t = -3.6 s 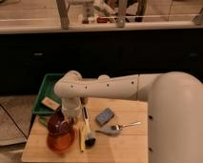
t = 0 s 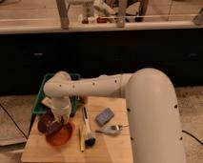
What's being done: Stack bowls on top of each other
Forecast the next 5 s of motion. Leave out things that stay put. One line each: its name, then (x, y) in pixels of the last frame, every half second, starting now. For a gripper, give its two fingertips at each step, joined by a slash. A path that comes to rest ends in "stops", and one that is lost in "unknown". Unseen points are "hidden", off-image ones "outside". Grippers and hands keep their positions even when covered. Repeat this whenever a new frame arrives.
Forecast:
dark maroon bowl: (50, 122) (50, 121) (50, 120) (50, 120) (51, 122) (52, 124) (52, 125) (53, 126) (58, 131) (60, 134) (60, 134)
robot gripper: (60, 124)/(65, 123) (60, 122)/(65, 122) (60, 121)/(64, 121) (60, 121)/(65, 121) (61, 123)/(66, 123) (62, 125)/(67, 125) (63, 126)/(67, 126) (63, 127)/(68, 127) (61, 128)/(72, 127) (55, 127)/(80, 126) (52, 126)/(82, 124)

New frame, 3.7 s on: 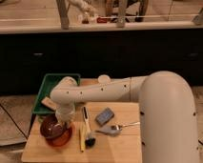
dark maroon bowl: (53, 127) (60, 134) stops
robot gripper: (63, 128)/(68, 127) (59, 129)/(76, 127) (52, 127)/(82, 125) (52, 125)/(82, 124) (51, 124)/(81, 122) stops

